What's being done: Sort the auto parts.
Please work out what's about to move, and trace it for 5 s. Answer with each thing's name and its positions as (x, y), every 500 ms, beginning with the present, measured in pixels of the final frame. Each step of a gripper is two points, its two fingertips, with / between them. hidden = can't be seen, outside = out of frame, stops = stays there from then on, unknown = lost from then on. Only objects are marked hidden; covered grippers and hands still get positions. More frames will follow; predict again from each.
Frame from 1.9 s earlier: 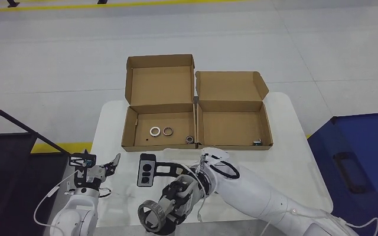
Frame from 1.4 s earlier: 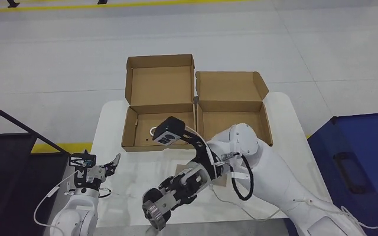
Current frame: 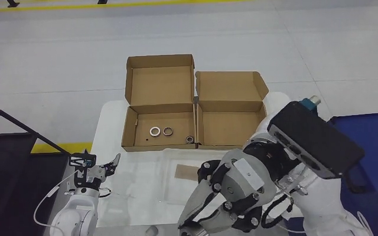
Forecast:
large metal bearing ring: (197, 235) (222, 202) (225, 177) (160, 188) (162, 207) (180, 206) (182, 148) (184, 166) (183, 209) (186, 151) (187, 106)
right gripper: (182, 232)/(187, 234) (202, 208)/(209, 205) (204, 189)/(212, 184) (152, 191)/(156, 190) (160, 203)/(163, 203) (178, 200)/(182, 202) (184, 143)/(186, 145) (186, 160)/(188, 163) (183, 204)/(186, 207) (188, 148)/(190, 151) (190, 105)/(191, 108)

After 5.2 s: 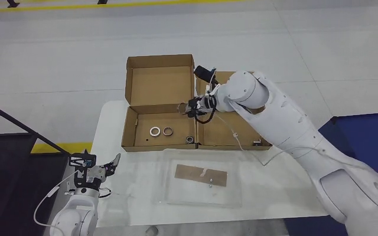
large metal bearing ring: (183, 109) (170, 119) (170, 119) (170, 120) (169, 121) (169, 122) (168, 126) stops
right gripper: (185, 108)/(187, 110) (173, 118)/(175, 120) (173, 118)/(175, 120) (172, 119)/(174, 121) (172, 120)/(174, 122) (170, 122)/(172, 124) (166, 125)/(168, 129) (160, 119)/(162, 125) (149, 118)/(149, 122) (145, 126)/(145, 130) (164, 136)/(164, 140)

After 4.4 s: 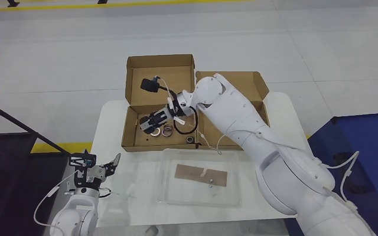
right gripper: (141, 124)/(141, 128) (160, 134)/(160, 138) (179, 143)/(179, 147) (201, 167)/(204, 172) (209, 175)/(213, 179) (209, 178)/(213, 182) (209, 179)/(212, 183) (207, 180)/(210, 183) (207, 175)/(209, 178) (209, 170)/(211, 173) (220, 167)/(222, 169)

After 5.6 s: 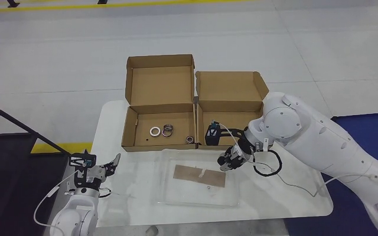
small silver nut: hidden hidden (213, 170) (215, 172) (234, 162) (241, 156) (246, 146) (265, 133) (287, 123) (276, 126) (218, 146)
right gripper: (220, 167)/(222, 169) (215, 167)/(217, 169) (212, 167)/(213, 170) (214, 169)/(216, 172) (232, 160)/(235, 162) (239, 155)/(243, 154) (245, 146)/(249, 144) (263, 134)/(267, 131) (284, 126)/(290, 122) (273, 129)/(279, 124) (217, 146)/(221, 143)

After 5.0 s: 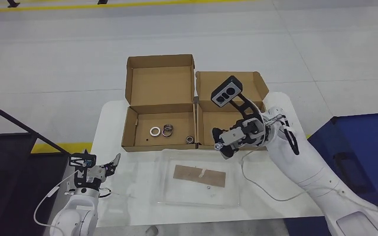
small silver nut: (218, 146) (195, 166) (171, 177) (208, 190) (214, 156) (198, 162) (192, 180) (196, 184) (201, 187) (206, 221) (192, 225)
right gripper: (217, 146)/(221, 143) (194, 164)/(198, 164) (172, 173)/(175, 176) (206, 185)/(212, 186) (212, 156)/(218, 153) (196, 163)/(202, 159) (189, 180)/(195, 176) (194, 183)/(199, 179) (198, 186)/(204, 182) (204, 215)/(211, 217) (193, 219)/(198, 223)

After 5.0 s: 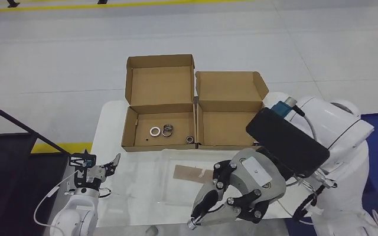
small silver nut: (192, 225) hidden (211, 110) (239, 124) (253, 124) (255, 122) hidden hidden hidden hidden hidden
right gripper: (193, 219)/(198, 223) (272, 235)/(281, 235) (230, 144)/(232, 145) (241, 121)/(240, 123) (254, 122)/(253, 123) (256, 120)/(248, 116) (248, 121)/(243, 126) (238, 124)/(237, 142) (226, 138)/(223, 161) (215, 153)/(208, 179) (215, 161)/(201, 184)

